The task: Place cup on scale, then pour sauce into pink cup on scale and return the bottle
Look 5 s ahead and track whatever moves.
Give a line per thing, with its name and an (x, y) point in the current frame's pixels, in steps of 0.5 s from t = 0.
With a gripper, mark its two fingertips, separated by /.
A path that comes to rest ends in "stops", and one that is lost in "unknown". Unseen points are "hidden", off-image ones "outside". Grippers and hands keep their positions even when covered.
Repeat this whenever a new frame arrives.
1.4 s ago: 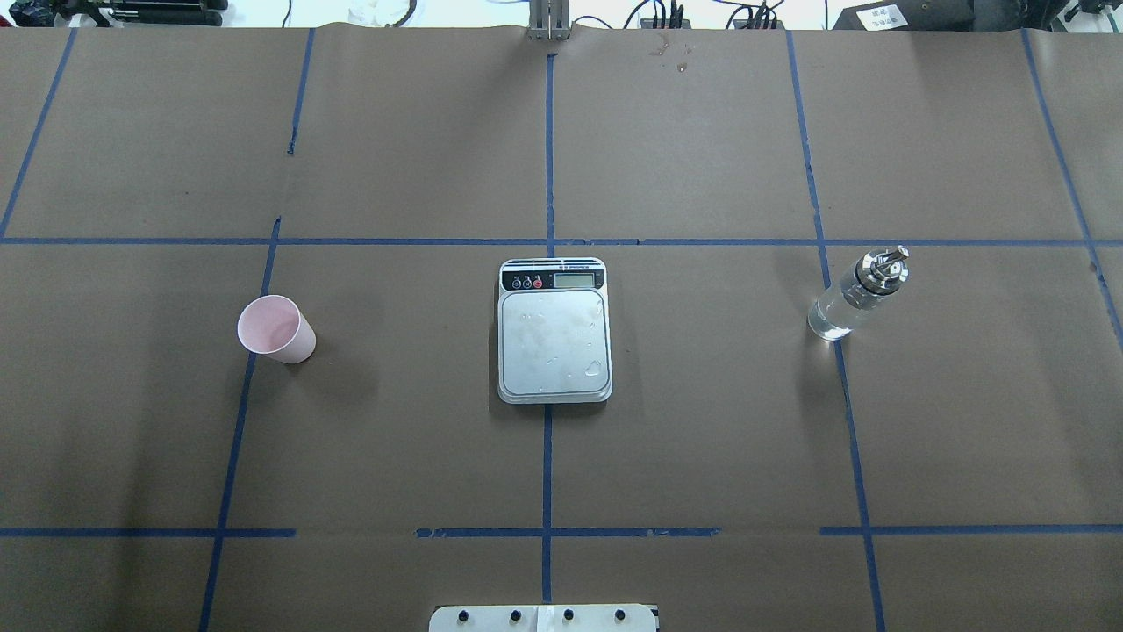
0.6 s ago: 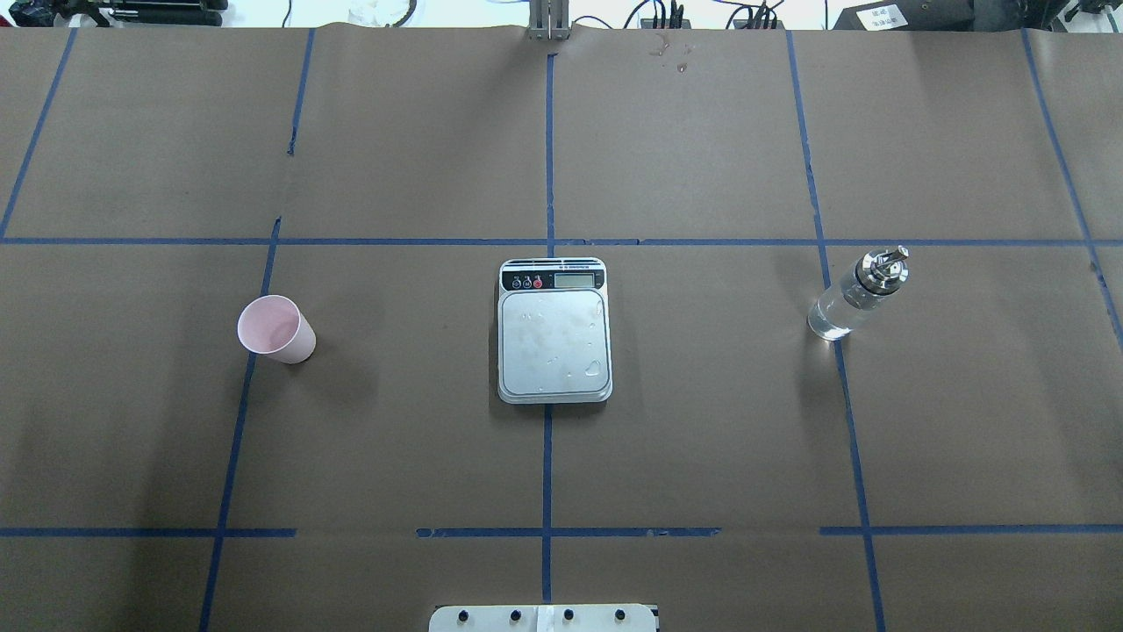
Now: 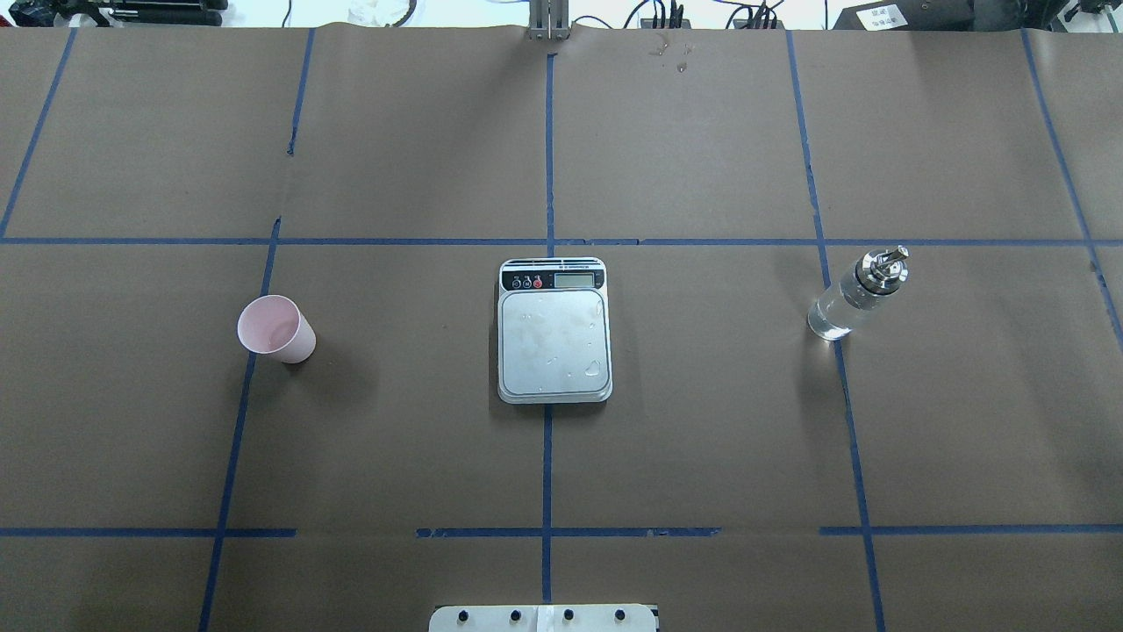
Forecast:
pink cup: (277, 330) (277, 330) (277, 330) (277, 330) (277, 330) (277, 330) (277, 330) (278, 330) (286, 334) (331, 290) (445, 279)
robot's left gripper: outside (20, 214)/(82, 218) (116, 264)/(187, 253) (167, 312)/(237, 302) (191, 332)/(259, 324) (211, 327)/(278, 319) (217, 333)/(280, 326) (236, 342)/(282, 337) (262, 339)/(266, 338) (303, 297)/(306, 297) (418, 274)/(421, 273)

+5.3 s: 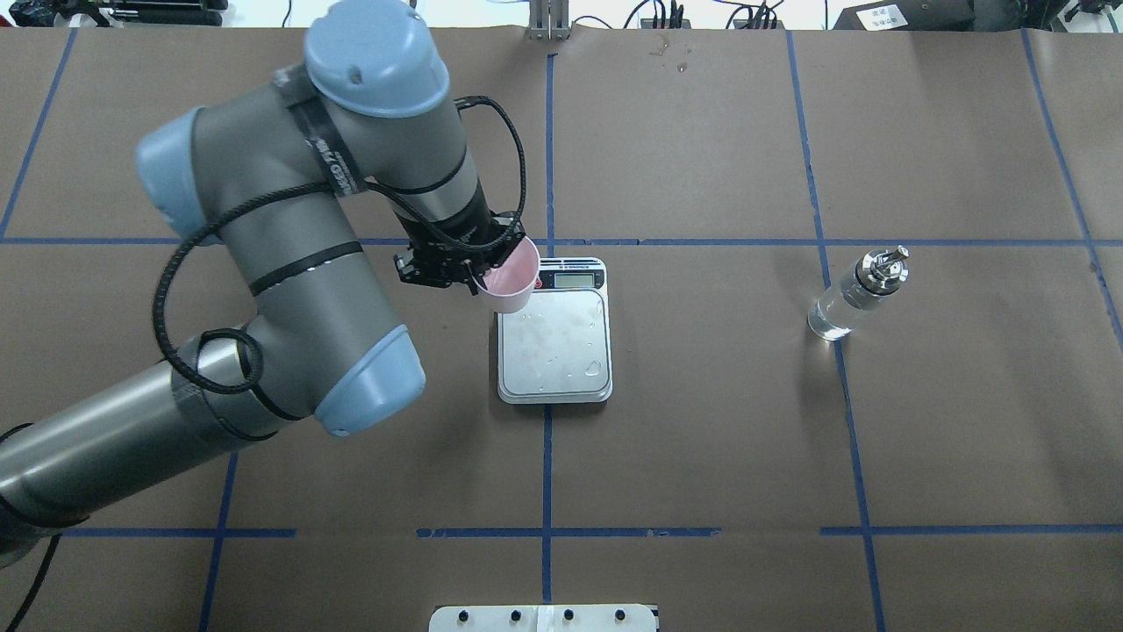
pink cup: (507, 276) (531, 295) (555, 314) stops
robot's left gripper: (478, 287)/(481, 286) (521, 313)/(524, 312) (530, 326)/(533, 325) (529, 328)/(532, 327) (505, 335)/(540, 321) (450, 347)/(524, 324) (376, 316)/(459, 302) (274, 233)/(360, 228) (199, 181)/(286, 187) (166, 167)/(254, 176) (160, 163)/(249, 173)
robot's right gripper: outside outside outside outside outside outside outside (1040, 255)/(1120, 268) (930, 315)/(1001, 317) (892, 347)/(955, 339) (857, 350)/(922, 339)

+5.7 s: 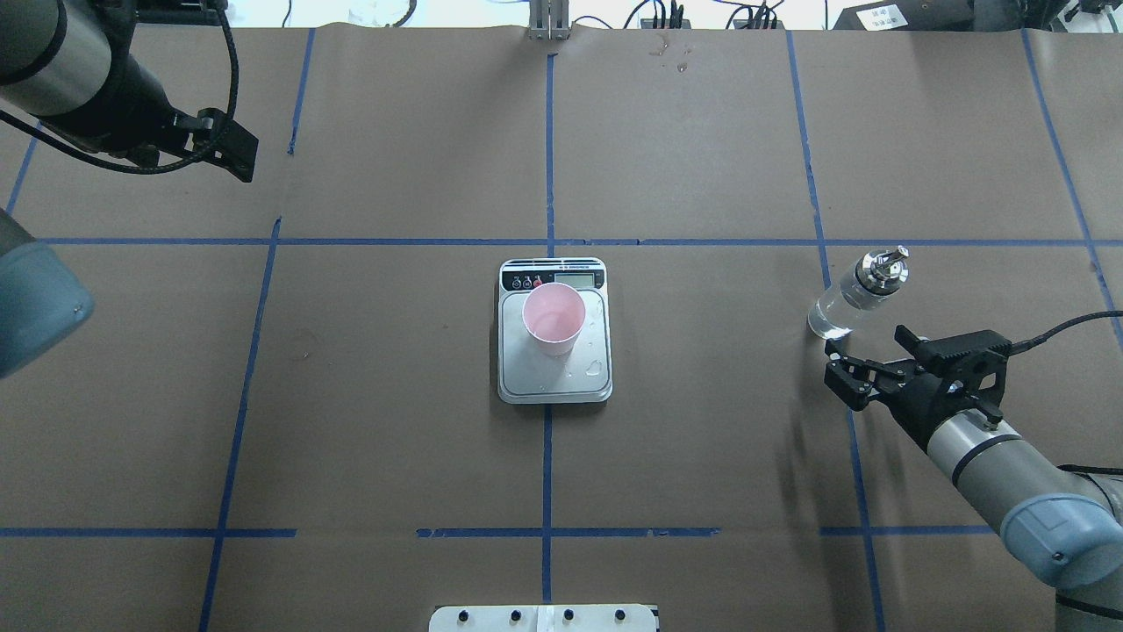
clear glass bottle with metal spout: (856, 295) (856, 295) (856, 295) (857, 293) (858, 291) (858, 291) (854, 285) (848, 278) (841, 257) (832, 227) (819, 207)
robot's left gripper: (158, 162)/(246, 172) (158, 161)/(246, 172) (158, 162)/(246, 173) (158, 163)/(246, 173) (159, 163)/(246, 173) (159, 163)/(247, 173) (160, 163)/(248, 173) (161, 163)/(249, 173) (156, 159)/(245, 168) (89, 139)/(180, 157) outside/(23, 130)
robot's right gripper: (828, 341)/(893, 326) (837, 335)/(902, 321) (832, 332)/(895, 318) (835, 317)/(899, 304) (817, 306)/(880, 293) (812, 299)/(875, 286) (810, 292)/(872, 280) (808, 285)/(866, 274) (802, 261)/(846, 253) (798, 232)/(848, 219) (779, 207)/(832, 187)

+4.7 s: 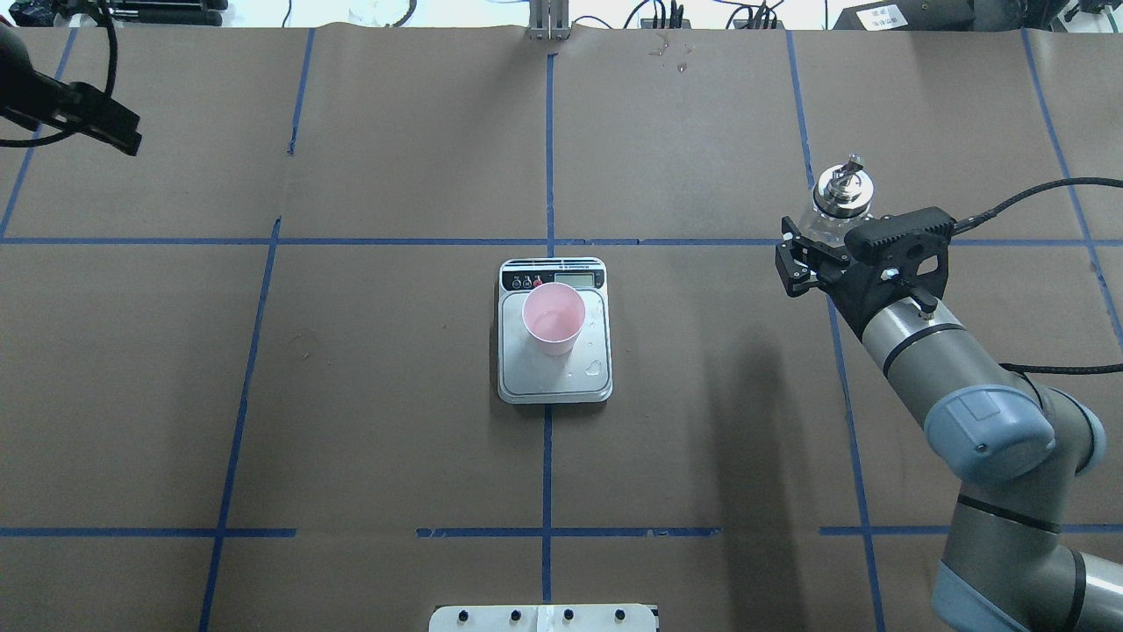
clear glass bottle with metal spout: (828, 214) (813, 203) (807, 200) (779, 213) (732, 239) (719, 251) (702, 256) (696, 255) (688, 256) stops
robot's left gripper: (37, 122)/(130, 146) outside outside outside stops
robot's right gripper: (787, 221)/(839, 208) (776, 202)/(829, 179) (782, 194)/(834, 165) (764, 209)/(813, 177) (724, 233)/(764, 204) (711, 242)/(742, 213) (693, 245)/(716, 216) (697, 245)/(709, 217) (688, 246)/(695, 218) (683, 242)/(687, 215) (690, 233)/(687, 209)

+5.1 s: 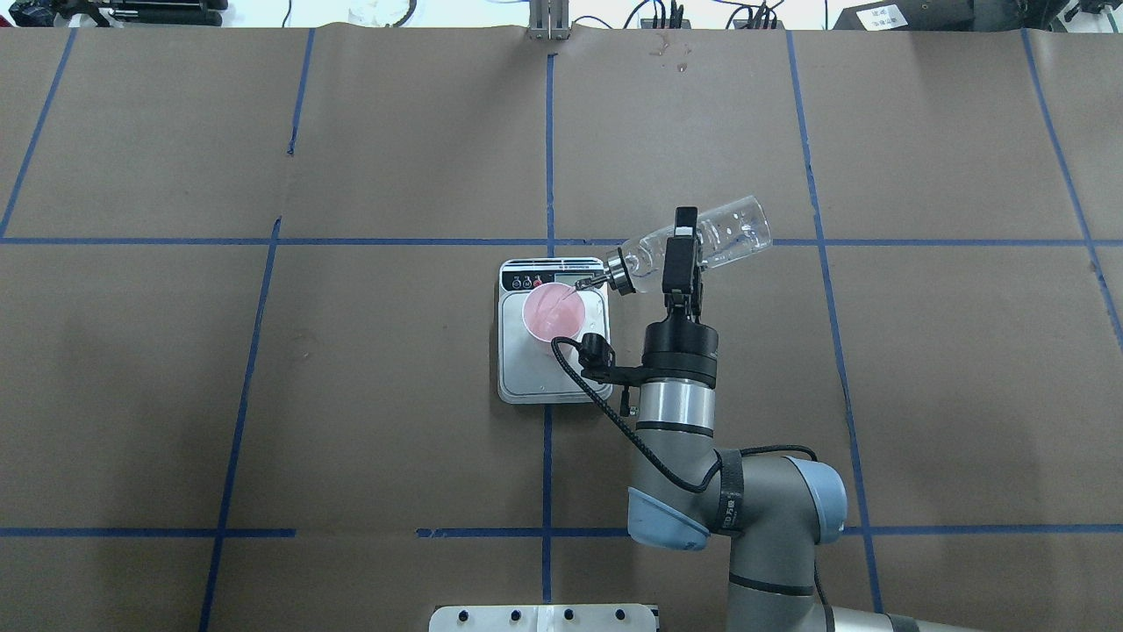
clear glass bottle with metal spout: (686, 248) (687, 243) (688, 241) (692, 245) (695, 250) (691, 255) (683, 258) (688, 261) (733, 264) (787, 267) (830, 267)
robot's right gripper: (691, 232)/(687, 208) (696, 227)/(685, 203) (697, 224)/(685, 201) (696, 229)/(694, 204) (691, 235)/(698, 210) (684, 240)/(699, 215) (675, 244)/(699, 218) (671, 247)/(707, 222) (708, 253)/(758, 229) (768, 252)/(821, 236) (798, 250)/(849, 240)

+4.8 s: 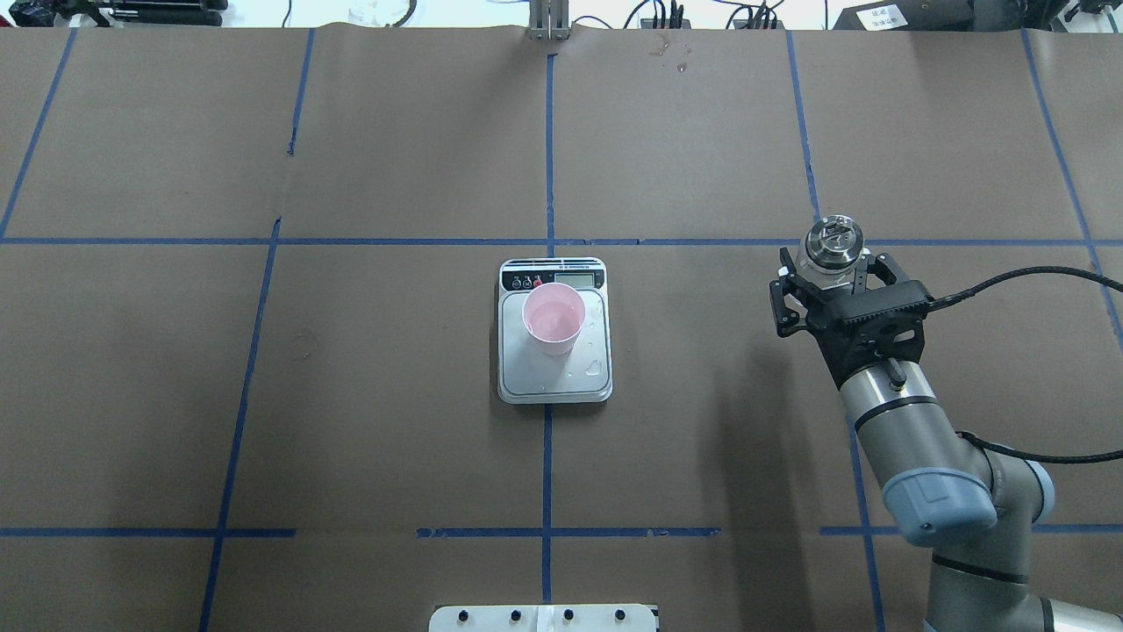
clear glass bottle with metal spout: (823, 269) (844, 263) (856, 264) (856, 270) (856, 273) (856, 276) (858, 277) (858, 280) stops
robot's right gripper: (792, 250)/(845, 239) (805, 251)/(854, 246) (820, 254)/(867, 250) (823, 261)/(869, 258) (825, 265)/(870, 262) (826, 269)/(872, 264) (825, 269)/(873, 265) (818, 273)/(883, 266) (828, 275)/(894, 268) (831, 278)/(897, 271) (830, 289)/(896, 281)

